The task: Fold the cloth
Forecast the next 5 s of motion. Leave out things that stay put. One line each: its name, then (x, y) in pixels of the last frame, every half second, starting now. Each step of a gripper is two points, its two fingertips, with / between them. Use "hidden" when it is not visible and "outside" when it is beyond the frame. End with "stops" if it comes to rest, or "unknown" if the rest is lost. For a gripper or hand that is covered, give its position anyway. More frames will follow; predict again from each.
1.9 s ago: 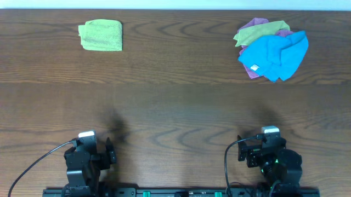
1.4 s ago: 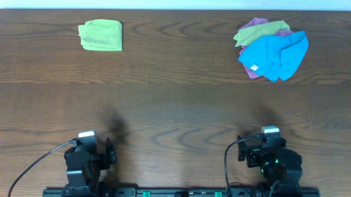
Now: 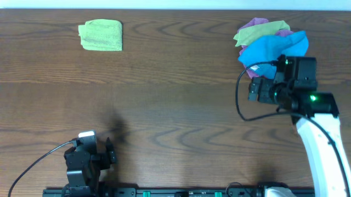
blue cloth: (275, 55) (275, 55) (275, 55) (275, 56) (274, 56) (267, 60) (232, 81) (206, 114) (191, 124) (172, 81) (168, 73)
robot's left gripper: (81, 144)/(108, 140) (81, 144)/(108, 140) (81, 144)/(108, 140) (81, 144)/(108, 140) (81, 144)/(108, 140) (81, 144)/(108, 140) (80, 144)/(108, 140) (80, 144)/(107, 140) (81, 143)/(109, 140) (82, 142)/(110, 139) (88, 133)/(115, 132)
robot's right gripper: (251, 86)/(280, 90) (268, 63)/(294, 72) (276, 49)/(300, 58) (275, 50)/(294, 58) (289, 50)/(289, 50) (285, 43)/(285, 43) (219, 60)/(219, 60) (202, 95)/(202, 95) (193, 109)/(193, 109) (175, 32)/(203, 24) (171, 59)/(192, 52)

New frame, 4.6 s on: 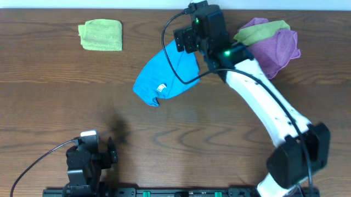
robot's left gripper: (83, 142)/(110, 139) (91, 130)/(118, 130) (94, 127)/(121, 125) (92, 100)/(119, 97) (97, 98)/(123, 96) (97, 98)/(123, 96) (97, 98)/(123, 96) (97, 98)/(123, 96) (97, 96)/(123, 94) stops
robot's right gripper: (177, 32)/(205, 24) (168, 64)/(187, 59) (162, 77)/(178, 76) (164, 81)/(178, 82) (163, 81)/(177, 82) (163, 81)/(171, 82) (159, 83)/(171, 85) (156, 87)/(168, 88) (155, 87)/(167, 87) (151, 89)/(163, 89) (147, 93)/(159, 91)

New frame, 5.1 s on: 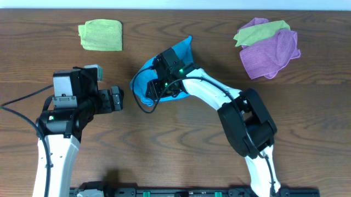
blue cloth: (166, 75) (165, 75) (164, 74) (161, 74) (158, 73) stops
robot's left gripper: (97, 95)/(123, 93) (97, 95)/(123, 93) (96, 95)/(122, 93) (95, 95)/(122, 92) (95, 95)/(121, 92) (96, 96)/(122, 92) (112, 110)/(132, 96) (123, 114)/(139, 98) (127, 113)/(142, 96) (128, 111)/(142, 94) (130, 108)/(142, 95)
robot's right gripper: (147, 95)/(159, 93) (151, 92)/(156, 91) (153, 83)/(153, 83) (130, 58)/(130, 58) (118, 81)/(131, 72) (161, 71)/(179, 65) (186, 85)/(204, 84) (186, 91)/(201, 93) (186, 90)/(198, 93) (187, 89)/(193, 91) (190, 92)/(190, 92)

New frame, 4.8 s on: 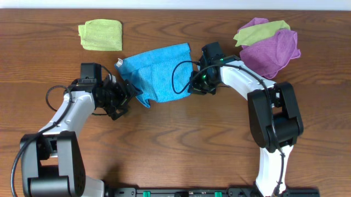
robot's left gripper: (128, 109)/(142, 93) (129, 117)/(143, 99) (134, 114)/(141, 97) (133, 110)/(138, 95) (138, 102)/(142, 88) (140, 101)/(143, 90) (138, 101)/(140, 92) (138, 101)/(139, 91) (137, 101)/(138, 91) (138, 99)/(138, 99) (127, 96)/(128, 95)
robot's right gripper: (190, 92)/(190, 92) (190, 92)/(190, 92) (190, 92)/(190, 92) (190, 92)/(190, 92) (190, 93)/(190, 93) (190, 93)/(190, 93) (190, 93)/(190, 93) (190, 93)/(190, 93) (190, 93)/(190, 93) (190, 93)/(190, 93) (195, 96)/(195, 96)

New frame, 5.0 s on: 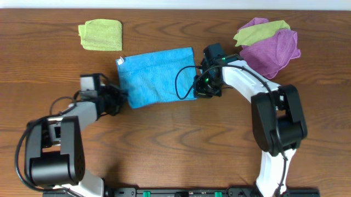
blue cloth: (157, 77) (162, 79) (163, 67) (170, 46) (177, 43) (173, 62) (171, 75) (170, 86) (168, 96) (166, 98) (166, 94)
robot's left gripper: (127, 96)/(128, 95) (125, 88)/(125, 88) (122, 53)/(122, 52) (127, 24)/(127, 24) (135, 23)/(135, 22) (137, 59)/(137, 59) (135, 82)/(135, 81) (134, 98)/(135, 98) (136, 118)/(136, 117) (135, 123)/(135, 123) (130, 98)/(130, 98)
robot's right gripper: (195, 96)/(195, 96) (202, 96)/(202, 96) (202, 57)/(202, 57) (221, 31)/(221, 31) (227, 34)/(227, 34) (222, 63)/(222, 63) (215, 82)/(215, 82) (213, 95)/(213, 95) (212, 111)/(212, 111) (209, 112)/(209, 112) (203, 87)/(203, 87)

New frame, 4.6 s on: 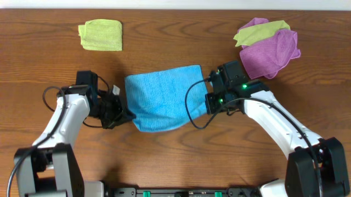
blue cloth: (166, 99) (166, 93) (166, 87) (166, 84) stops
robot's left gripper: (135, 118)/(135, 117) (130, 96)/(130, 95) (130, 90)/(130, 90) (130, 85)/(130, 84) (129, 78)/(129, 78) (127, 79)/(127, 79) (121, 86)/(128, 78) (123, 69)/(123, 69) (139, 85)/(139, 84) (138, 87)/(139, 87) (138, 88)/(138, 87)
robot's right gripper: (208, 106)/(208, 106) (202, 86)/(202, 86) (199, 67)/(199, 67) (199, 65)/(199, 65) (198, 62)/(198, 62) (198, 64)/(198, 64) (194, 73)/(205, 69) (201, 65)/(217, 64) (211, 77)/(224, 84) (201, 83)/(213, 91) (190, 76)/(199, 83)

